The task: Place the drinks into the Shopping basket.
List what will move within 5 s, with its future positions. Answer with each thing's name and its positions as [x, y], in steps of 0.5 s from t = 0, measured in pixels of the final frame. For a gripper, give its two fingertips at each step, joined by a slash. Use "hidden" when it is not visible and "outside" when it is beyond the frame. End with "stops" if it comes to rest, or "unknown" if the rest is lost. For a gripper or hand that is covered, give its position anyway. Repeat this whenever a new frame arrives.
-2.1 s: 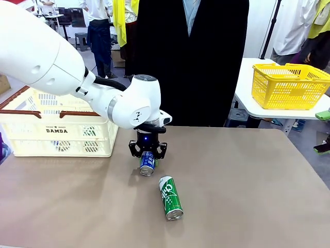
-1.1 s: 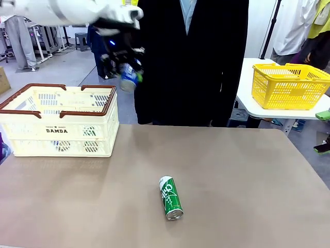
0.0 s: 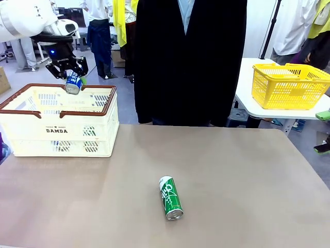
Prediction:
blue drink can: [75, 82] [77, 101] [76, 119] [73, 133] [73, 138] [81, 137] [87, 136] [93, 135] stops
robot's left gripper: [84, 84]/[72, 85] [87, 106]/[74, 107] [85, 121]/[73, 122] [82, 127]/[68, 128] [83, 114]/[62, 117] [72, 69]/[57, 82] outside/[4, 105] outside/[2, 113] outside/[2, 111] [59, 75]/[50, 101] [167, 135]/[139, 147]

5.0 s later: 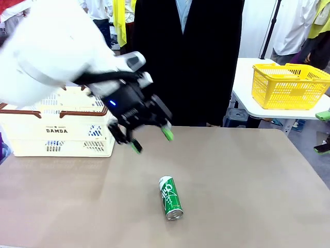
green soda can: [171, 198] [171, 198] [171, 198] [171, 198] [171, 198] [171, 198] [171, 198] [164, 175] [131, 133] [120, 131] [97, 100]
robot's left gripper: [167, 135]/[139, 147] [179, 156]/[152, 161] [181, 170]/[153, 174] [179, 193]/[151, 195] [185, 197]/[158, 199] [185, 197]/[159, 198] [179, 199]/[164, 199] [179, 176]/[164, 177] [137, 132]/[121, 130] [138, 137]/[122, 135] [105, 93]/[90, 94]

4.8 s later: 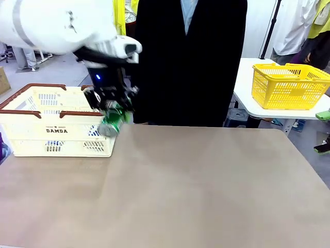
green soda can: [113, 118] [73, 72] [64, 90] [66, 99] [67, 108] [69, 117] [71, 125] [73, 133] [76, 137] [81, 137] [82, 137]
robot's left gripper: [125, 118]/[109, 117] [84, 76]/[70, 78] [73, 93]/[59, 95] [74, 95]/[60, 97] [76, 101]/[64, 102] [76, 116]/[64, 117] [79, 121]/[67, 122] [82, 113]/[62, 115] [73, 75]/[57, 84] [9, 69]/[22, 91] outside/[6, 102]

